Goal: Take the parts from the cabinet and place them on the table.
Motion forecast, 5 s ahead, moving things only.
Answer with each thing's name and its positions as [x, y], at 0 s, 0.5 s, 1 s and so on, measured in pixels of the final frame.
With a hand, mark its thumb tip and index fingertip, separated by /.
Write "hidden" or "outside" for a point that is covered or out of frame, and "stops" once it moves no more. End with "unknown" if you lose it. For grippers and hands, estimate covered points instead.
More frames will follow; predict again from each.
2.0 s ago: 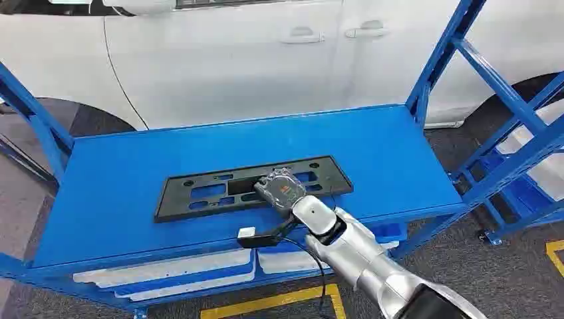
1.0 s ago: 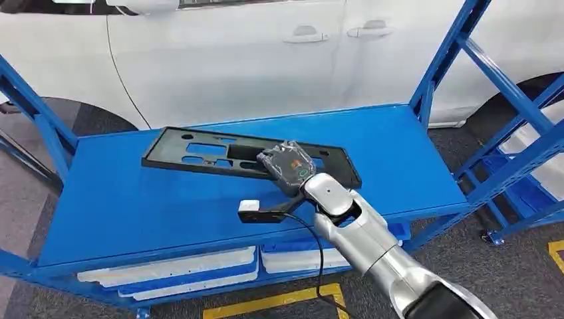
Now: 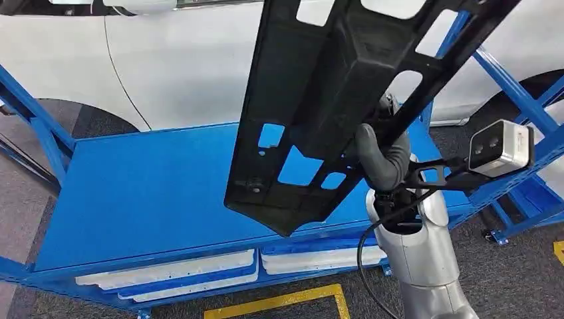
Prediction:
black plastic license plate bracket: [351, 81] [380, 115] [385, 119] [386, 119] [369, 115] [358, 125] [356, 127] [355, 123] [354, 116] [353, 110] [353, 108]
right robot hand: [363, 127]/[384, 99] [384, 190]/[403, 159] [388, 200]/[406, 169] [390, 200]/[408, 169] [376, 199]/[397, 170] [368, 205]/[391, 176] [367, 205]/[390, 175] [366, 199]/[389, 170] [365, 193]/[388, 164] [364, 187]/[386, 158] [364, 186]/[386, 157]

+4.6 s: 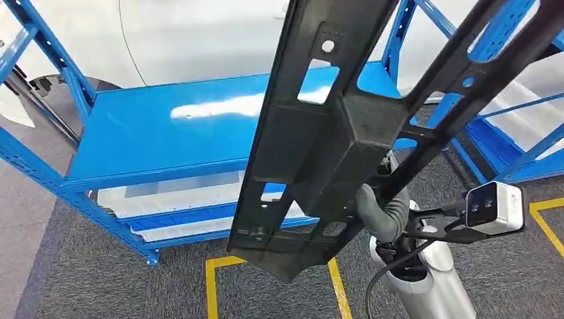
black plastic license plate bracket: [352, 108] [353, 108] [354, 107] [355, 107] [356, 110] [358, 112] [359, 113] stops
right robot hand: [364, 186]/[386, 157] [364, 186]/[386, 157] [365, 185]/[387, 157] [365, 186]/[387, 157] [365, 189]/[388, 160] [366, 193]/[389, 163] [367, 194]/[391, 165] stops

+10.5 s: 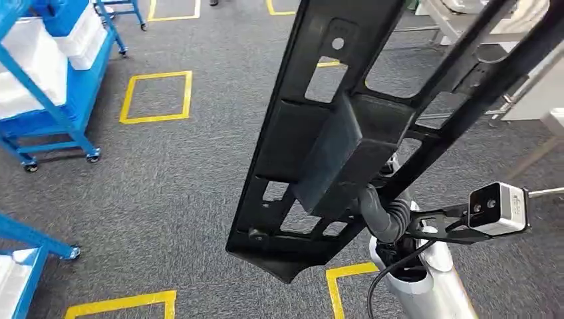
black plastic license plate bracket: [360, 105] [360, 112] [363, 114] [363, 116] [365, 111] [364, 112] [366, 110] [367, 115] [366, 121] stops
right robot hand: [368, 185]/[390, 158] [367, 192]/[390, 164] [370, 194]/[393, 166] [370, 195]/[393, 167] [372, 191]/[394, 162] [370, 192]/[393, 164] [372, 190]/[395, 162] [372, 194]/[396, 166] [372, 199]/[395, 171] stops

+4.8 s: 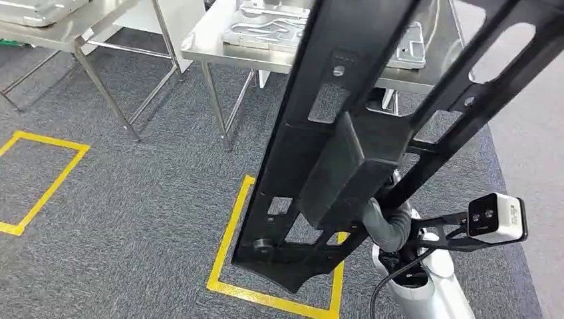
black plastic license plate bracket: [361, 124] [363, 120] [365, 115] [365, 115] [362, 116] [359, 117] [354, 115] [348, 110] [347, 109] [352, 110] [368, 114]
right robot hand: [370, 199]/[393, 171] [371, 196]/[393, 168] [372, 193]/[394, 165] [372, 193]/[394, 165] [370, 194]/[392, 165] [368, 194]/[390, 166] [365, 192]/[386, 164] [361, 185]/[381, 157] [360, 182]/[380, 155] [363, 181]/[384, 155] [374, 185]/[396, 159]

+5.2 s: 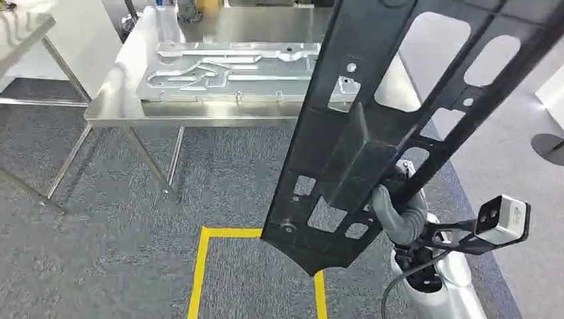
black plastic license plate bracket: [377, 117] [379, 127] [385, 130] [386, 131] [386, 131] [387, 132] [387, 134] [387, 137] [388, 136] [391, 119] [392, 115]
right robot hand: [380, 187]/[403, 162] [380, 196]/[403, 172] [384, 197]/[406, 174] [385, 196]/[407, 174] [385, 196]/[407, 174] [386, 195]/[407, 174] [386, 197]/[407, 176] [385, 199]/[406, 178] [386, 198]/[407, 177] [389, 185]/[412, 165] [390, 182]/[413, 161]

